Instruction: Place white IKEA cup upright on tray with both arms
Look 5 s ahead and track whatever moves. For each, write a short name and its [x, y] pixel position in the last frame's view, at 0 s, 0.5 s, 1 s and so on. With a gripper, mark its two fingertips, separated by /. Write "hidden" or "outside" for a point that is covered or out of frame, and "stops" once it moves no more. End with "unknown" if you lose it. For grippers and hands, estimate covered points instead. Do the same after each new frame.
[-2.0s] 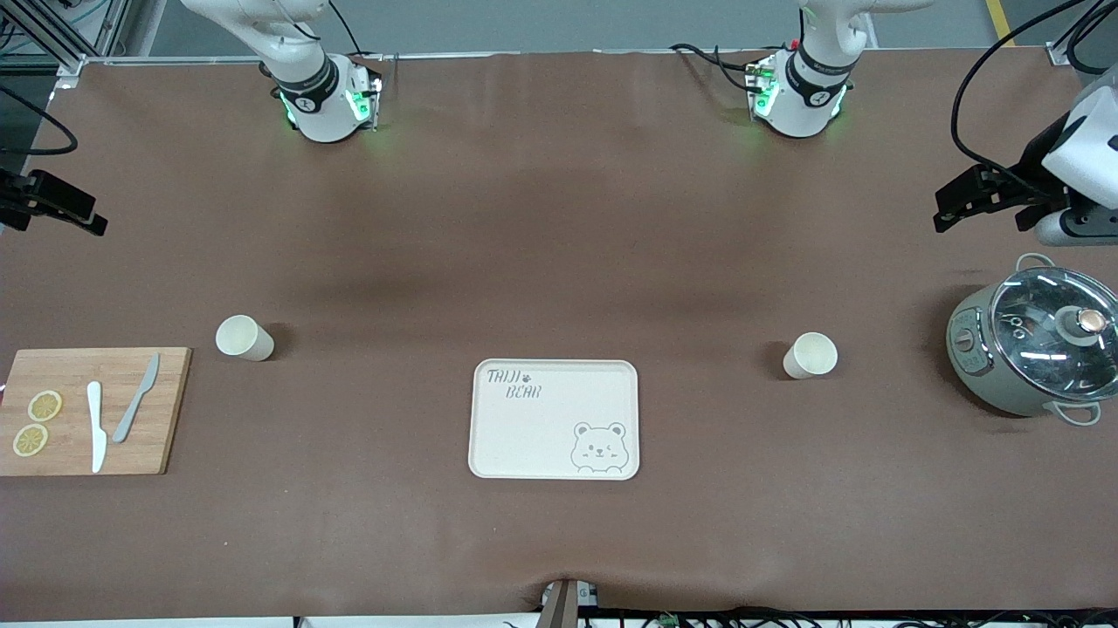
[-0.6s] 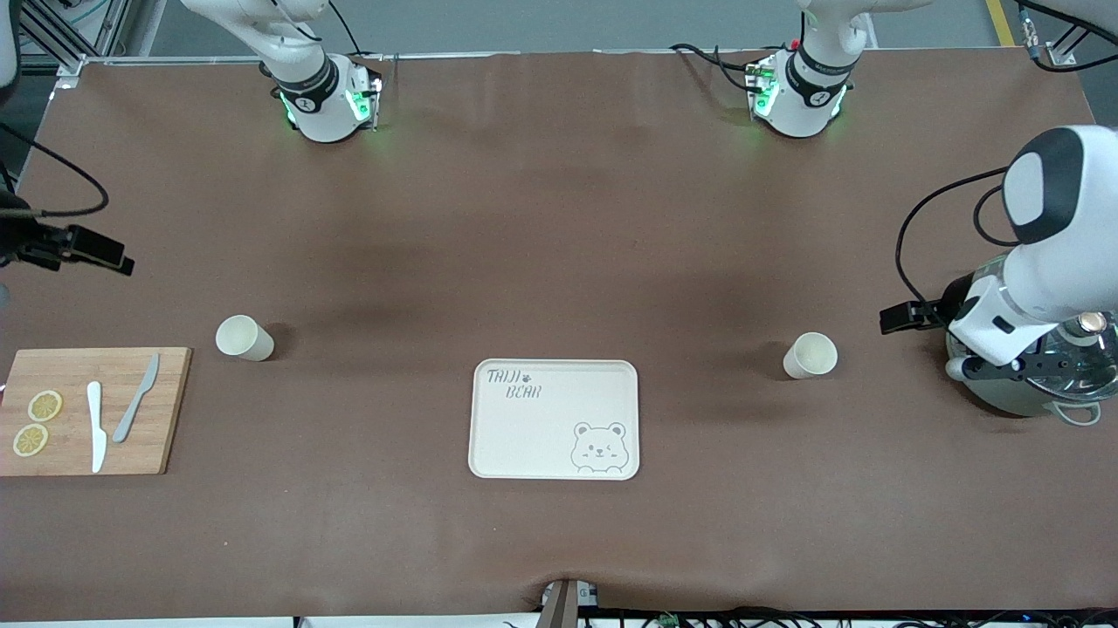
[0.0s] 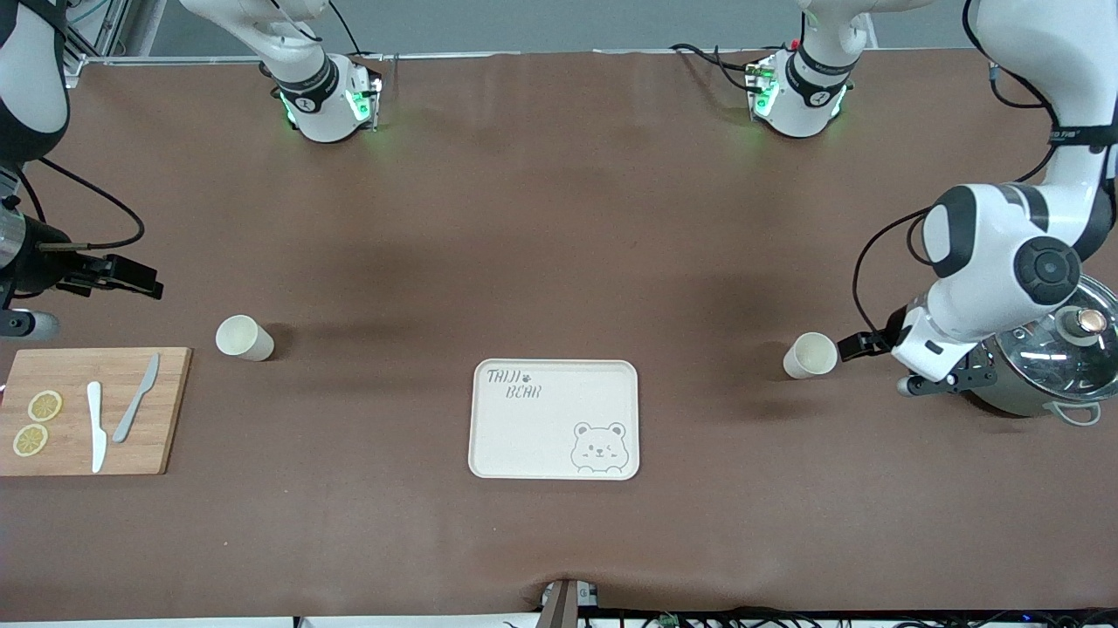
white cup: [809, 356] [809, 356] [806, 356] [803, 356] [771, 383] [716, 408] [650, 417] [623, 419] [618, 421] stops
robot's left gripper: [844, 357]/[894, 350] [819, 357]/[865, 351] [817, 346]/[849, 342] [820, 354]/[821, 354] [802, 381]/[803, 381] [733, 401]/[735, 401] [663, 420]/[665, 420] [625, 406]/[626, 405] [617, 420]/[638, 410] [649, 433]/[694, 408] [763, 406]/[815, 382]
robot's right gripper: [93, 290]/[158, 293] [101, 298]/[165, 301] [117, 310]/[174, 315] [110, 312]/[166, 319] [109, 301]/[163, 310] [118, 328]/[168, 339] [154, 332]/[198, 343] [182, 325]/[219, 336] [196, 331]/[227, 341] [215, 327]/[229, 331] [219, 334]/[220, 335]

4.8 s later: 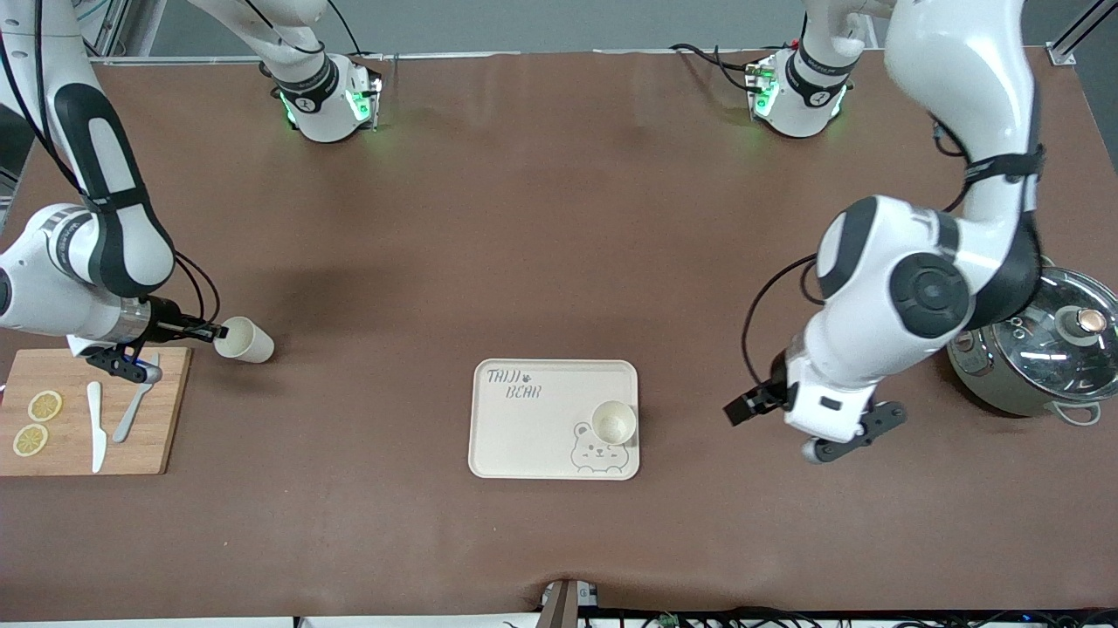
white cup: [243, 340] [250, 352] [281, 377] [308, 387] [355, 389] [423, 386] [471, 389] [493, 396] stops
robot's left gripper: [734, 416]/[785, 391] [805, 408]/[858, 382] [868, 394]/[926, 373] [933, 374]/[997, 360] [964, 349]/[1035, 338] [1004, 324]/[1080, 314] [1024, 311]/[1102, 301] [1031, 286]/[1110, 276] [1010, 234]/[1084, 228] [963, 233]/[1036, 229] [956, 230]/[1030, 227]
robot's right gripper: [223, 331]/[224, 332] [220, 342]/[220, 343] [257, 366]/[257, 366] [284, 375]/[285, 375] [334, 370]/[334, 371] [426, 373]/[427, 374] [467, 373]/[467, 373] [487, 379]/[488, 380] [490, 376]/[491, 379] [480, 363]/[495, 393] [482, 362]/[499, 404]

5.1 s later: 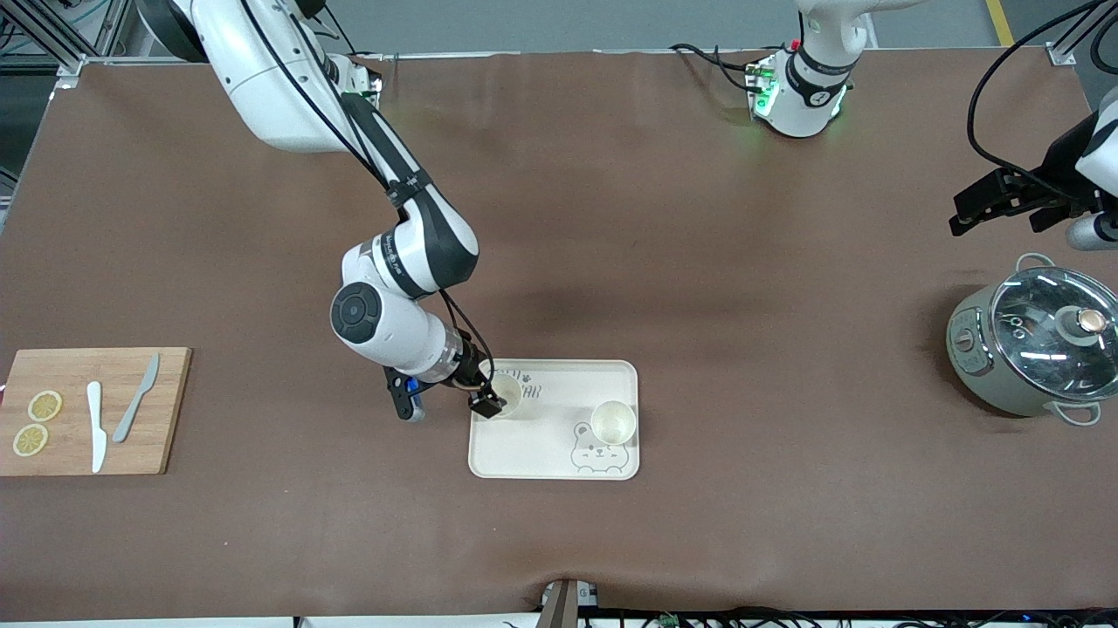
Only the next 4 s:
robot's right gripper: [483, 361]/[502, 403] [485, 364]/[505, 408] [416, 386]/[429, 438] [298, 377]/[331, 416] [189, 374]/[254, 382] [77, 309]/[151, 310] [89, 265]/[158, 262] [45, 243]/[117, 240] [8, 236]/[85, 234]

